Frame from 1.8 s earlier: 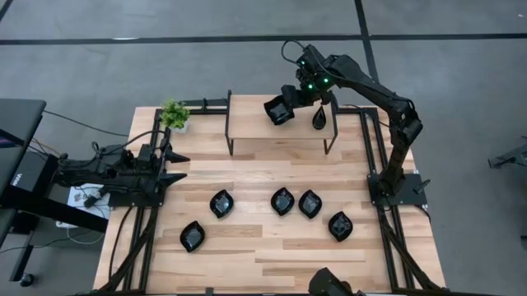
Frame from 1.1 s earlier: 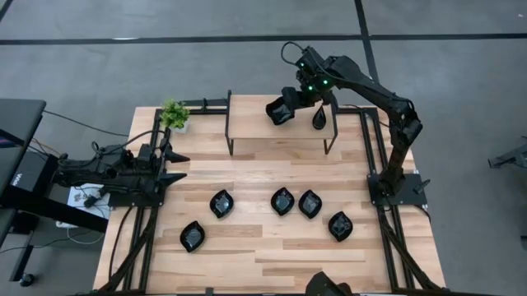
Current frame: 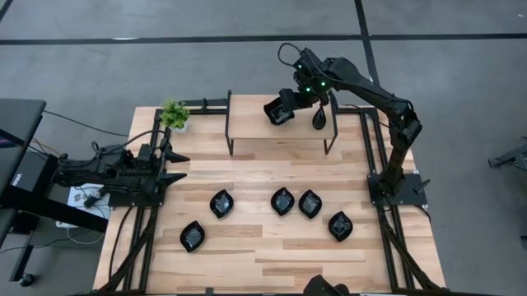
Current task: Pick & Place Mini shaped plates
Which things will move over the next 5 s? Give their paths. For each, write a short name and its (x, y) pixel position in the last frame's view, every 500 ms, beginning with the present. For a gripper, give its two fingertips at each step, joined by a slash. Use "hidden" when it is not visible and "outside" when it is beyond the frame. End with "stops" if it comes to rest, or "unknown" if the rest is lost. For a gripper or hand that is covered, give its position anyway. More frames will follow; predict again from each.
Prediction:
robot's left gripper: (191, 160)/(188, 175) (191, 160)/(188, 175) (191, 160)/(188, 175) (191, 160)/(188, 175) (190, 159)/(186, 173) (207, 161)/(205, 176) (220, 173)/(223, 185) (223, 163)/(228, 172) (219, 177)/(227, 184) (209, 186)/(219, 193) (213, 189)/(223, 195)
robot's right gripper: (290, 110)/(290, 110) (290, 110)/(291, 110) (293, 129)/(294, 128) (322, 170)/(322, 169) (327, 192)/(327, 192) (335, 180)/(335, 179) (335, 175)/(335, 175) stops

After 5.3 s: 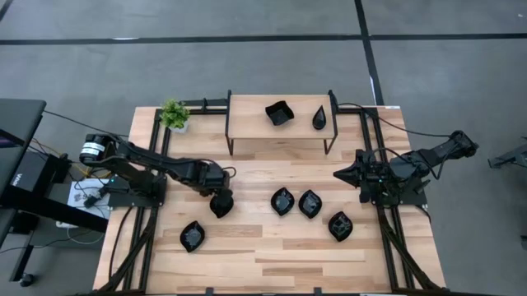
black leaf-shaped dish: (221, 204) (221, 204) (221, 204) (221, 204) (221, 204) (226, 202) (234, 180) (243, 135) (246, 110) stops
robot's left gripper: (210, 191)/(220, 197) (210, 193)/(221, 199) (211, 193)/(221, 199) (213, 194)/(221, 198) (215, 195)/(219, 198) (217, 196)/(217, 196) (228, 179)/(228, 179) (241, 121)/(241, 121) (239, 103)/(239, 103) stops

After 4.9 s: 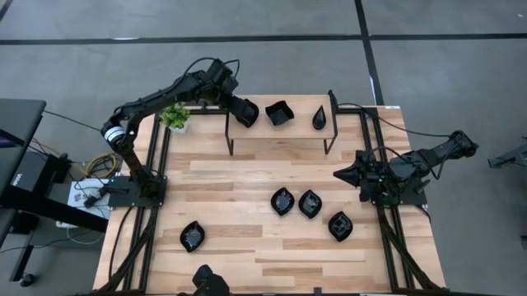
robot's left gripper: (240, 107)/(240, 107) (240, 105)/(241, 106) (237, 101)/(241, 103) (249, 108)/(252, 111) (252, 109)/(256, 111) (250, 116)/(254, 119) (248, 119)/(252, 122) (245, 115)/(249, 118) (236, 113)/(241, 115) (251, 122)/(254, 126) (254, 123)/(256, 128)

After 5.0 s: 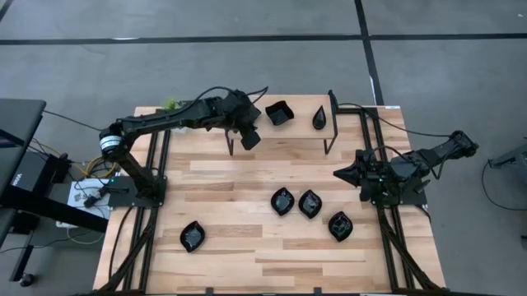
black leaf-shaped dish: (193, 237) (193, 237) (193, 237) (193, 237) (193, 237) (193, 237) (193, 237) (193, 237) (195, 237) (198, 234) (203, 226)
robot's left gripper: (254, 123)/(256, 128) (253, 117)/(256, 127) (251, 114)/(255, 123) (230, 148)/(236, 155) (189, 210)/(198, 212) (175, 232)/(184, 232) (178, 231)/(186, 231) (181, 234)/(189, 234) (183, 234)/(189, 234) (189, 231)/(189, 231) (191, 229)/(191, 229)

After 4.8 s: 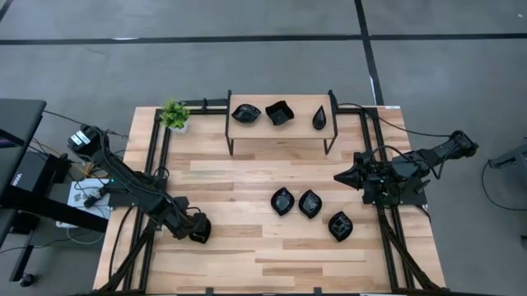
black leaf-shaped dish: (199, 229) (209, 221) (238, 175) (249, 126) (245, 101) (244, 102) (244, 103) (250, 114) (260, 125) (268, 127) (268, 124)
robot's left gripper: (189, 230)/(189, 230) (199, 220)/(199, 220) (229, 176)/(229, 176) (242, 119)/(242, 119) (237, 94)/(237, 94) (243, 91)/(243, 91) (241, 96)/(241, 96) (246, 101)/(246, 101) (261, 119)/(261, 119) (262, 115)/(262, 115) (261, 113)/(261, 113)
robot's right gripper: (333, 178)/(333, 177) (333, 178)/(333, 177) (333, 177)/(333, 177) (333, 177)/(333, 177) (333, 177)/(333, 177) (333, 177)/(333, 177) (333, 177)/(333, 177) (334, 163)/(334, 163) (327, 144)/(327, 143) (300, 128)/(303, 125) (286, 119)/(290, 114)

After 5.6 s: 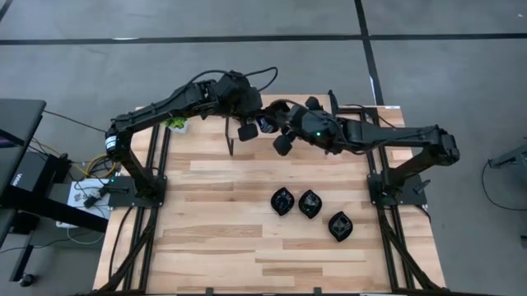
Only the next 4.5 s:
black leaf-shaped dish: (268, 122) (269, 121) (269, 120) (269, 123) (266, 124) (266, 110) (257, 99) (252, 97) (247, 88) (245, 80)
robot's left gripper: (261, 111)/(261, 111) (262, 111)/(262, 111) (263, 110)/(263, 110) (266, 106)/(266, 109) (254, 88)/(257, 98) (239, 106)/(244, 113) (226, 108)/(232, 113) (220, 107)/(226, 111) (221, 101)/(227, 106) (219, 89)/(223, 90)
robot's right gripper: (276, 118)/(280, 113) (277, 116)/(280, 112) (277, 115)/(278, 115) (276, 116)/(276, 116) (277, 116)/(277, 116) (278, 105)/(278, 105) (268, 97)/(268, 97) (263, 100)/(263, 100) (261, 90)/(261, 90) (259, 83)/(259, 83)

